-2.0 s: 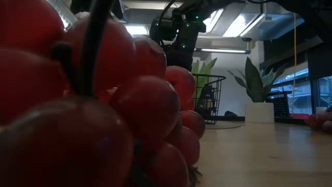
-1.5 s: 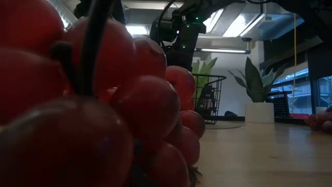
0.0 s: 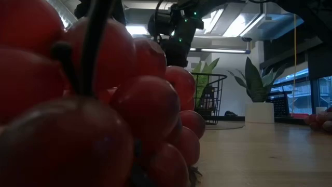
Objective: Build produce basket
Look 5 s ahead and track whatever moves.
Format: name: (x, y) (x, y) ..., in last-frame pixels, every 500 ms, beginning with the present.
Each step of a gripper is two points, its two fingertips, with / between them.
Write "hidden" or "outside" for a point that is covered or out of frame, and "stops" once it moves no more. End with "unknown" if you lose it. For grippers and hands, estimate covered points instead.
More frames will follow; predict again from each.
red grape bunch: (326, 121) (326, 121) (326, 121) (326, 121) (326, 121) (322, 116) (314, 104) (305, 91) (272, 31) (240, 24) (219, 36)
robot's left gripper: (122, 29)/(129, 24) (122, 29)/(129, 24) (123, 29)/(130, 23) (130, 23)/(137, 14) (138, 15)/(143, 5) (143, 12)/(148, 2) (142, 13)/(148, 3) (142, 13)/(147, 4) stops
robot's right gripper: (164, 87)/(166, 91) (170, 53)/(173, 58) (199, 13)/(201, 25) (272, 10)/(282, 23) outside outside outside (304, 95)/(304, 96) (270, 34)/(270, 36) (236, 26)/(237, 28) (210, 34)/(211, 36)

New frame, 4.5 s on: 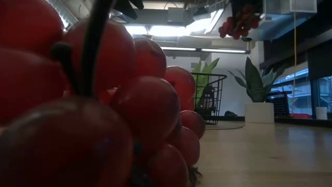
red grape bunch: (240, 24) (219, 36) (205, 51) (200, 69) (197, 80) (195, 83) (193, 84) (193, 84) (193, 85) (193, 72) (193, 59)
robot's left gripper: (141, 14)/(146, 5) (141, 15)/(146, 6) (140, 16)/(145, 8) (140, 16)/(145, 8) (138, 18)/(143, 11) (138, 18)/(143, 11) (138, 19)/(143, 12) (138, 19)/(143, 12) (138, 19)/(143, 12) (137, 19)/(142, 12) (132, 24)/(138, 17)
robot's right gripper: (236, 26)/(237, 28) (210, 34)/(211, 36) (196, 55)/(197, 57) (193, 76)/(193, 78) (192, 80)/(192, 81) (189, 84)/(190, 84) (189, 83)/(189, 84) (190, 83)/(190, 84) (192, 83)/(191, 85) (197, 69)/(196, 72) (197, 52)/(196, 55)

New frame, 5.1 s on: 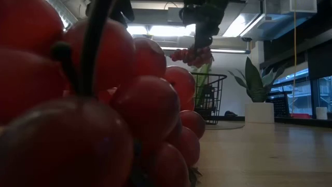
red grape bunch: (193, 56) (198, 73) (201, 85) (201, 89) (201, 89) (203, 99) (203, 106) stops
robot's left gripper: (132, 25)/(137, 18) (130, 27)/(135, 20) (130, 27)/(135, 20) (130, 27)/(135, 20) (130, 27)/(135, 20) (129, 27)/(134, 21) (121, 33)/(127, 27) (98, 35)/(104, 26) (64, 28)/(73, 13) outside/(0, 19) outside
robot's right gripper: (196, 53)/(195, 56) (196, 71)/(195, 73) (198, 85)/(197, 87) (197, 85)/(195, 87) (198, 85)/(196, 87) (198, 85)/(195, 87) (206, 77)/(203, 82) (206, 33)/(202, 43) outside/(206, 11) outside/(204, 5) outside/(200, 3)

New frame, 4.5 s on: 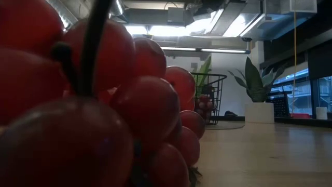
dark grape bunch: hidden hidden hidden hidden hidden hidden hidden hidden (75, 14) (130, 24) (161, 42)
robot's left gripper: outside/(0, 19) outside outside outside outside outside outside outside outside (137, 6)/(137, 6) (162, 20)/(162, 20)
robot's right gripper: outside/(204, 5) outside/(200, 3) outside/(196, 1) outside/(196, 1) outside/(196, 1) outside/(196, 1) outside/(197, 1) outside/(198, 1) outside/(200, 3) outside/(204, 9) (210, 12)/(208, 16)

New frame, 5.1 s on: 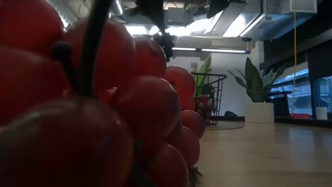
dark grape bunch: (163, 47) (169, 71) hidden hidden hidden hidden hidden hidden hidden hidden hidden
black wire basket: (191, 98) (191, 98) (191, 98) (191, 98) (191, 98) (191, 98) (192, 98) (194, 98) (197, 98) stops
round mat: (192, 125) (192, 125) (192, 125) (192, 125) (192, 125) (192, 125) (193, 125) (195, 125) (198, 125) stops
robot's left gripper: (165, 25)/(165, 25) (171, 51)/(171, 51) (166, 64)/(166, 64) (161, 66)/(163, 66) (159, 64)/(163, 63) (121, 57)/(125, 56) (98, 78)/(103, 79) (102, 92)/(107, 92) (101, 98)/(105, 99) (101, 98)/(102, 99) (97, 94)/(97, 94)

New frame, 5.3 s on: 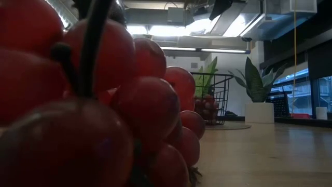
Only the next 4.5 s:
robot's left gripper: (91, 78)/(91, 78) (118, 29)/(118, 29) (150, 51)/(150, 51) (152, 70)/(152, 70) (150, 59)/(152, 56) (93, 48)/(96, 45) (30, 45)/(36, 43) (23, 51)/(30, 52) (1, 74)/(8, 77) (1, 86)/(7, 89)
robot's right gripper: (213, 14)/(210, 18) (212, 13)/(210, 18) (211, 12)/(209, 17) (211, 12)/(209, 17) (211, 13)/(209, 17) (211, 9)/(208, 15) outside outside stops

